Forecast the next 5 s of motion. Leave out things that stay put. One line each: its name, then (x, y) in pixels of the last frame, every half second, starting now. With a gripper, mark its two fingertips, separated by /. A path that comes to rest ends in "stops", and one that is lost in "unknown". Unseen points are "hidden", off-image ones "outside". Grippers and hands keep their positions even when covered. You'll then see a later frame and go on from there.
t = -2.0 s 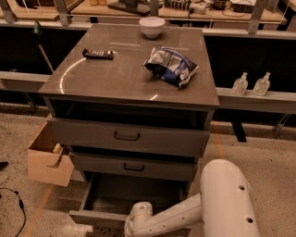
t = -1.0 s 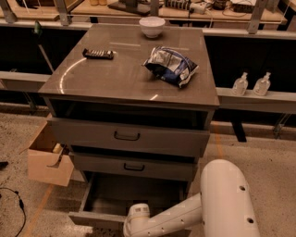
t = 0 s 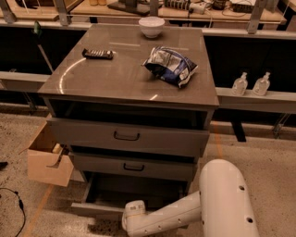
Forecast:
gray drawer with black handle: (133, 196) (134, 193) (134, 192) (134, 191) (135, 188) stops
robot gripper: (130, 214)/(129, 222) (130, 208)/(129, 216) (130, 206)/(129, 213) (130, 205)/(129, 213) (131, 202)/(130, 209) (133, 201)/(131, 209) (134, 200)/(133, 208) (134, 200)/(133, 208) (134, 200)/(133, 208) (136, 195)/(133, 215) (137, 189)/(133, 221)

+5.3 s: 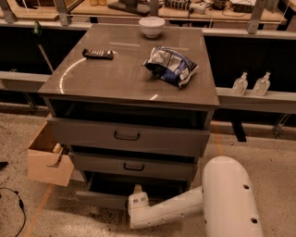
gray drawer with black handle: (135, 187) (135, 187) (135, 187) (135, 187) (135, 187) (135, 187) (135, 187) (135, 186) (135, 183) (135, 182) (135, 180)
robot gripper: (138, 186)/(133, 226) (138, 190)/(134, 219) (137, 195)/(135, 211) (137, 198)/(135, 206) (136, 198)/(135, 205) (135, 198)/(134, 205) (135, 199)/(134, 205) (135, 197)/(133, 209) (135, 191)/(130, 221) stops

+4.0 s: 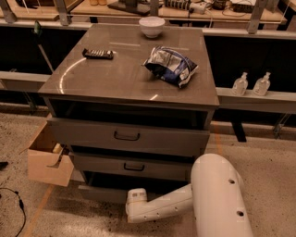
robot gripper: (135, 191)/(130, 221) (135, 191)/(130, 221) (134, 190)/(130, 222) (134, 188)/(130, 225) (134, 189)/(132, 215) (135, 191)/(133, 201) (136, 191)/(134, 198) (136, 190)/(134, 197) stops

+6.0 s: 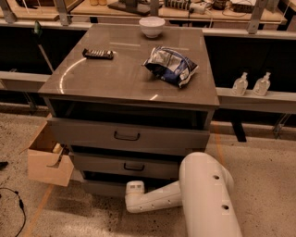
gray drawer with black handle: (136, 178) (136, 179) (136, 179) (136, 180) (135, 182) (135, 182) (135, 184) (135, 186) stops
robot gripper: (134, 188)/(133, 195) (134, 189)/(133, 195) (134, 189)/(133, 196) (134, 190)/(133, 196) (135, 191)/(134, 198) (135, 191)/(134, 198) (135, 193)/(133, 200) (134, 196)/(133, 203) (134, 200)/(132, 206) (133, 204)/(131, 211) (132, 205)/(131, 212)

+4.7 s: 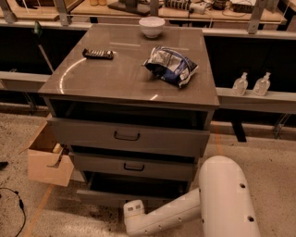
robot gripper: (132, 205)/(131, 212) (132, 204)/(131, 211) (132, 202)/(130, 210) (133, 193)/(129, 227) (133, 198)/(131, 211) (134, 197)/(132, 210) (135, 192)/(131, 221) (134, 195)/(132, 210) (134, 197)/(132, 205) (132, 197)/(131, 204) (131, 198)/(130, 205)

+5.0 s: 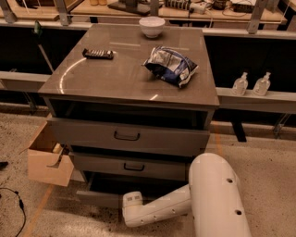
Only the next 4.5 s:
gray drawer with black handle: (135, 187) (135, 187) (135, 187) (134, 189) (134, 191) (134, 193) (133, 195) stops
robot gripper: (131, 198)/(130, 205) (131, 199)/(130, 205) (131, 200)/(130, 206) (132, 201)/(131, 207) (132, 203)/(131, 210) (132, 206)/(131, 212) (132, 209)/(131, 215) (131, 213)/(130, 220) (130, 215)/(129, 222) (129, 220)/(129, 227)

